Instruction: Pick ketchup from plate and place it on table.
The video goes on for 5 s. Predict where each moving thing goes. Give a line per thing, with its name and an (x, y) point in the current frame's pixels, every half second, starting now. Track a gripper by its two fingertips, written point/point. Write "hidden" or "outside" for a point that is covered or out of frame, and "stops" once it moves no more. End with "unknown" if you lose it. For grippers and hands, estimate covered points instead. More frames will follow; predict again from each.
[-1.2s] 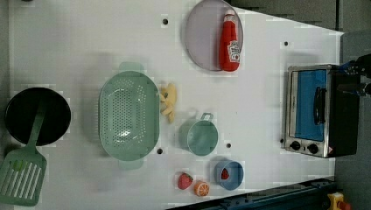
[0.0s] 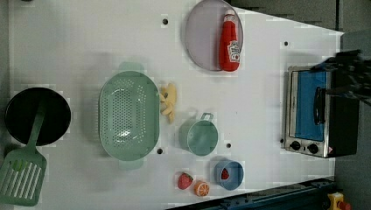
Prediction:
red ketchup bottle: (230, 44) (230, 44) (230, 44) (229, 44) (228, 44) (227, 40) (240, 33) (277, 30) (303, 44) (288, 81) (266, 96)
robot gripper: (310, 70)/(322, 91) (272, 63)/(289, 76) (246, 59)/(264, 66) (231, 57)/(246, 62) (216, 55)/(228, 57) (215, 53)/(226, 55) (227, 45)/(238, 48) (261, 42)/(271, 46) (286, 54)/(297, 58) (273, 90)/(283, 93) (259, 101)/(273, 107)

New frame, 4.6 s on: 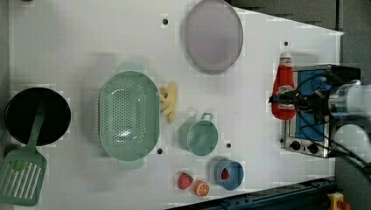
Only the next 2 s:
red ketchup bottle: (284, 91) (260, 98) (241, 103) stops
robot gripper: (269, 100)/(279, 103) (256, 102)/(270, 109) (256, 99)/(273, 111) (302, 83)/(316, 100) (340, 73)/(347, 95)

